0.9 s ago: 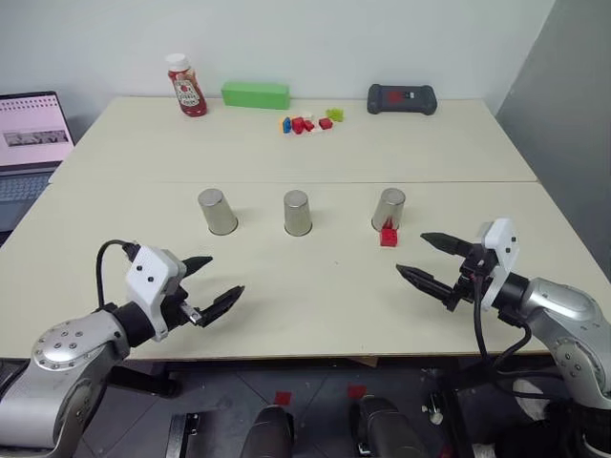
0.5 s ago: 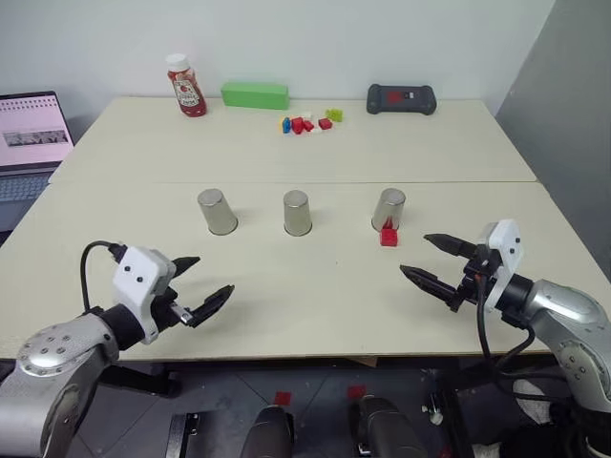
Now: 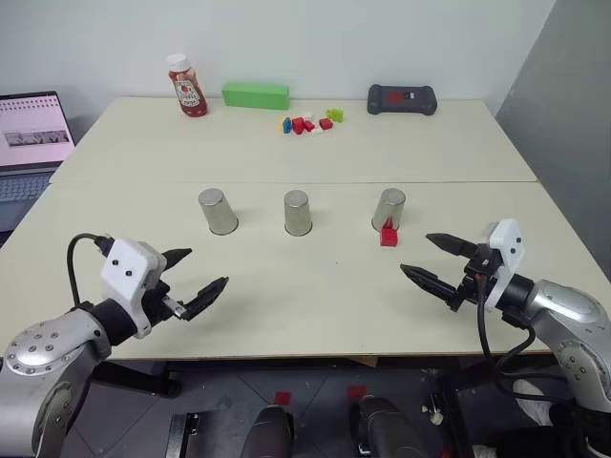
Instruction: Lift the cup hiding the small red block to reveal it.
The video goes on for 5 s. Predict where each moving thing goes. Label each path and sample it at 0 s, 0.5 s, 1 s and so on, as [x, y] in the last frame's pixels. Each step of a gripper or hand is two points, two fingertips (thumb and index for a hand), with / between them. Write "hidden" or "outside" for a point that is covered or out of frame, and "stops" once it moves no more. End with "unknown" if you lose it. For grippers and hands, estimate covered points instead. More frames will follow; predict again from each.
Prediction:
steel cup: [389, 210] [389, 210] [389, 210] [393, 192] [376, 200] [313, 213] [302, 216] stops
steel cup: [297, 213] [297, 213] [297, 213] [297, 213] [297, 213] [368, 213] [387, 213] stops
left gripper: [192, 250]/[228, 278] [204, 253]/[237, 281] [210, 260]/[240, 291] [212, 261]/[241, 293] [215, 262]/[244, 295] [217, 262]/[244, 295] [223, 248]/[251, 279] [231, 231]/[260, 260] [276, 207]/[299, 233] [296, 198]/[315, 223] [301, 197]/[319, 215]
right gripper: [426, 236]/[400, 265] [427, 239]/[401, 268] [426, 244]/[401, 275] [423, 243]/[399, 274] [423, 249]/[400, 280] [419, 248]/[395, 280] [402, 248]/[381, 282] [383, 249]/[365, 285] [382, 254]/[362, 290] [379, 257]/[357, 295] [376, 255]/[355, 293]
hand on the left: outside outside outside [401, 195]/[382, 177] [386, 208]/[363, 201] [325, 222]/[299, 215] outside outside outside outside outside
hand on the right: outside outside outside outside [284, 204]/[276, 216] [356, 201]/[348, 211] outside outside outside outside outside

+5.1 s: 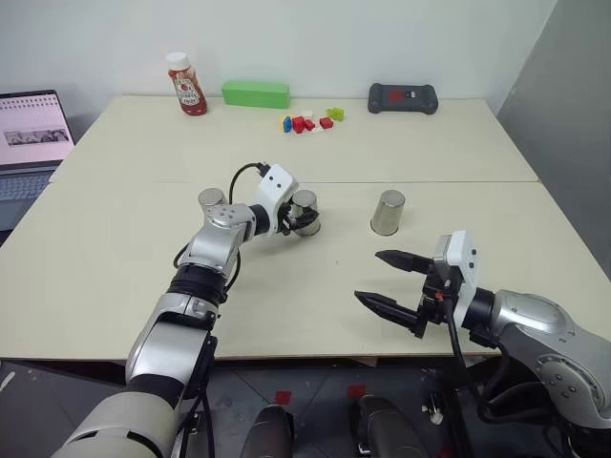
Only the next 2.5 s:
steel cup: [305, 213] [300, 187] [257, 211] [254, 220] stops
left gripper: [302, 198]/[319, 214] [295, 172]/[313, 187] [254, 195]/[272, 210] [252, 202]/[272, 217] [240, 178]/[270, 196] [219, 167]/[254, 191]

